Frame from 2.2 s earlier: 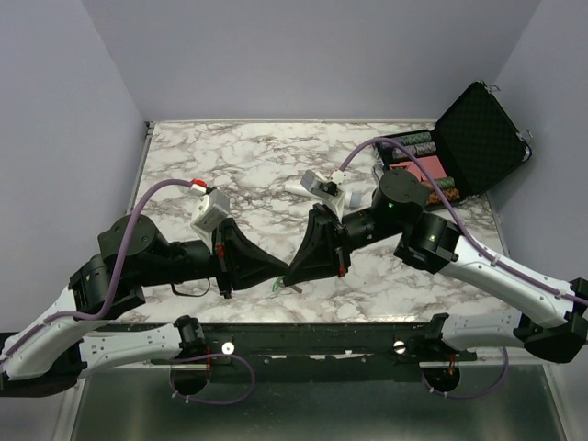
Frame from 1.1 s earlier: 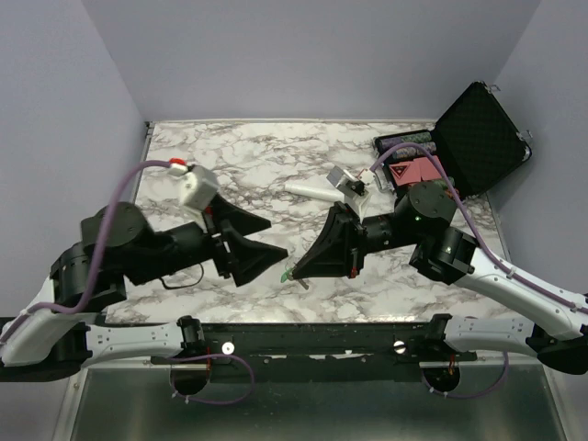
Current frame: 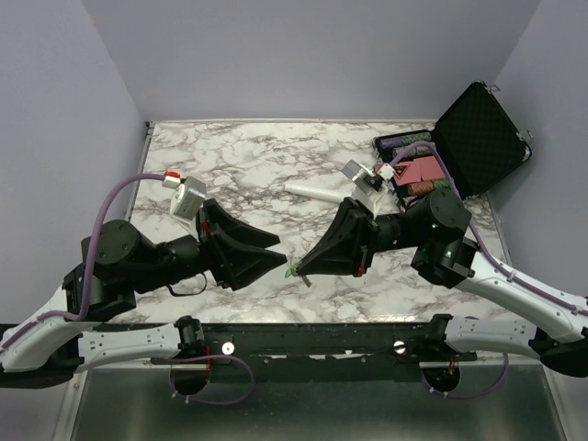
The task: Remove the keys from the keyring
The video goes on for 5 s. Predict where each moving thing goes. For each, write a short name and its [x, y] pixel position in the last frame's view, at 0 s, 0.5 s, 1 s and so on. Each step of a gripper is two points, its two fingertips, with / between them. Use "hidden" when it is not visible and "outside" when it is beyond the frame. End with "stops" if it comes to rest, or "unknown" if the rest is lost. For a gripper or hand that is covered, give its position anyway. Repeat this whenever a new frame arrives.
keyring with keys and green tag: [297, 273] [296, 274] [293, 277] [298, 297] [310, 319] [316, 321] [299, 278] [285, 244] [289, 231] [290, 225] [290, 226]
robot's left gripper: [281, 239]/[287, 256] [294, 245]/[298, 257] [296, 257]/[296, 257] [294, 284]/[294, 284] [311, 312]/[311, 312] [314, 310]/[316, 318] [287, 260]/[300, 280] [266, 219]/[277, 236] [262, 206]/[268, 217] [269, 213]/[270, 221] [277, 214]/[278, 220]
robot's right gripper: [296, 266]/[296, 266] [294, 267]/[294, 267] [293, 269]/[293, 269] [287, 291]/[287, 291] [308, 316]/[308, 316] [314, 320]/[314, 320] [294, 271]/[294, 271] [280, 225]/[280, 225] [288, 212]/[288, 212] [288, 224]/[288, 224] [287, 223]/[287, 223]

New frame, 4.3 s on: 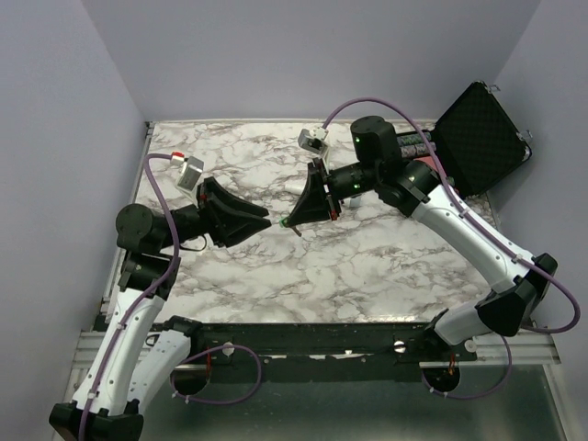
keyring with keys and green tag: [289, 225] [290, 225] [290, 226] [290, 225] [287, 227] [290, 230] [295, 235] [300, 240] [305, 243] [304, 239] [301, 232]
robot's left gripper: [267, 210]/[270, 219] [270, 212]/[272, 219] [281, 214]/[281, 218] [282, 208]/[284, 215] [283, 211]/[283, 211] [291, 214]/[291, 214] [294, 222]/[294, 222] [302, 227]/[302, 227] [306, 233]/[306, 233] [294, 204]/[306, 228] [261, 190]/[281, 215]
robot's right gripper: [288, 221]/[288, 221] [287, 225]/[287, 225] [287, 223]/[287, 223] [287, 222]/[287, 222] [287, 221]/[287, 221] [289, 225]/[289, 225] [292, 231]/[292, 231] [298, 236]/[298, 236] [302, 240]/[302, 240] [303, 235]/[303, 235] [303, 228]/[303, 228]

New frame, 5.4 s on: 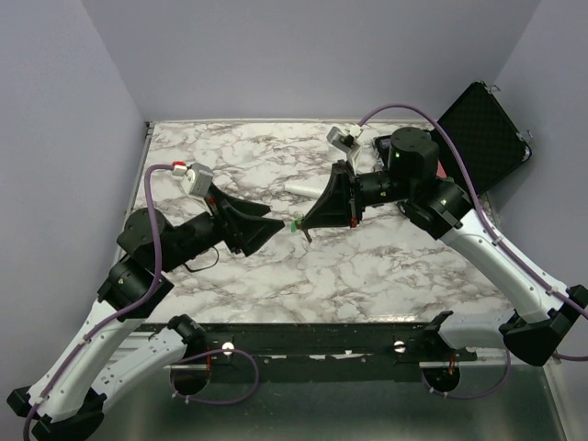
keyring with keys and green tag: [300, 228] [297, 231] [295, 231] [295, 231] [300, 234] [299, 238] [300, 238] [298, 237] [297, 238] [293, 241] [291, 245]
robot's left gripper: [270, 207]/[284, 220] [283, 204]/[289, 212] [292, 209]/[294, 212] [295, 214]/[295, 214] [303, 218]/[303, 218] [305, 225]/[305, 225] [303, 213]/[308, 225] [266, 195]/[281, 220] [263, 211]/[275, 225] [279, 212]/[288, 225] [284, 223]/[288, 229]
robot's right gripper: [301, 224]/[301, 224] [299, 227]/[299, 227] [297, 227]/[297, 227] [297, 228]/[297, 228] [299, 230]/[299, 230] [300, 236]/[300, 236] [298, 234]/[298, 234] [300, 232]/[300, 232] [299, 234]/[299, 234] [294, 238]/[294, 238] [291, 243]/[291, 243]

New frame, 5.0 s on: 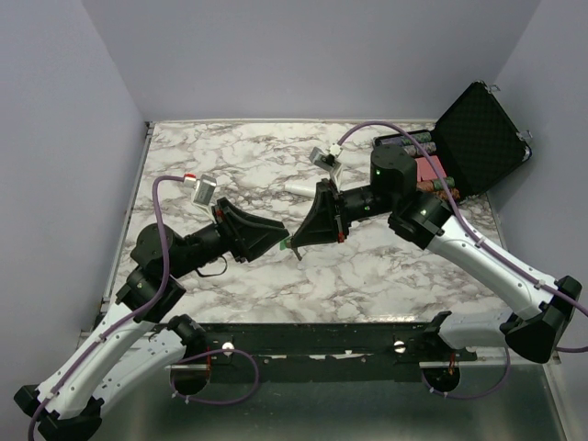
keyring with keys and green tag: [290, 245] [290, 246] [289, 251] [287, 255] [285, 261] [284, 266] [282, 268] [282, 262] [276, 250] stops
robot's left gripper: [284, 223]/[288, 229] [287, 228]/[287, 229] [287, 229]/[287, 229] [288, 240]/[288, 240] [287, 248]/[287, 248] [285, 254]/[285, 254] [284, 255]/[284, 255] [267, 222]/[282, 245] [250, 219]/[263, 238] [265, 230]/[272, 242] [276, 239]/[278, 243]
robot's right gripper: [291, 243]/[291, 243] [290, 241]/[290, 241] [288, 242]/[288, 242] [286, 251]/[286, 251] [285, 260]/[285, 260] [283, 264]/[283, 264] [282, 265]/[282, 265] [281, 255]/[281, 255] [277, 247]/[277, 247] stops

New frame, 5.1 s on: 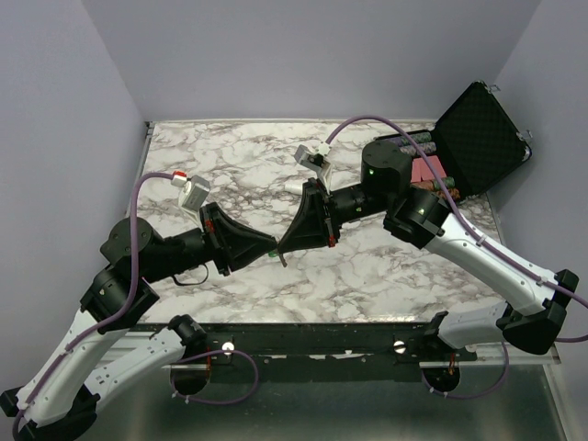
keyring with keys and green tag: [277, 254] [276, 246] [273, 228] [270, 214] [269, 207] [273, 204] [280, 204] [279, 203] [272, 206] [269, 225] [275, 235]
robot's left gripper: [277, 240]/[278, 242] [275, 237]/[275, 237] [266, 216]/[266, 216] [259, 201]/[259, 201] [258, 195]/[258, 195] [265, 194]/[265, 194] [276, 198]/[276, 198] [274, 198]/[279, 204] [233, 203]/[248, 224] [263, 222]/[273, 239] [268, 233]/[271, 242]
robot's right gripper: [278, 248]/[278, 248] [278, 250]/[275, 243] [282, 224]/[281, 216] [285, 209]/[283, 204] [285, 208]/[282, 204] [284, 208]/[281, 205] [281, 208]/[280, 206] [280, 207]/[280, 207] [274, 205]/[274, 205] [275, 227]/[275, 227] [282, 238]/[282, 238]

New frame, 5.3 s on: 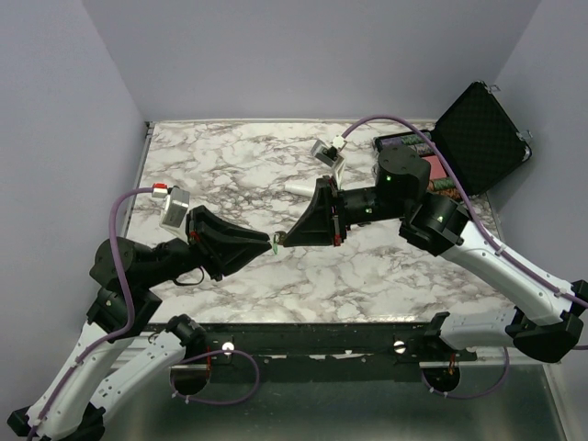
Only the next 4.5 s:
keyring with keys and green tag: [278, 241] [280, 241] [282, 245] [284, 250] [286, 254] [286, 252] [286, 250] [284, 247] [282, 255] [281, 267]
robot's left gripper: [270, 237]/[271, 243] [273, 240]/[274, 242] [271, 236]/[273, 249] [276, 245]/[277, 254] [281, 253]/[280, 260] [282, 253]/[282, 258] [281, 254]/[281, 254] [279, 248]/[279, 248] [280, 253]/[280, 253] [281, 265]/[281, 265]
robot's right gripper: [283, 240]/[283, 240] [284, 240]/[284, 240] [285, 242]/[285, 242] [290, 253]/[290, 253] [290, 254]/[290, 254] [289, 254]/[289, 254] [290, 254]/[290, 254] [288, 251]/[288, 251] [285, 259]/[285, 259] [284, 273]/[284, 273]

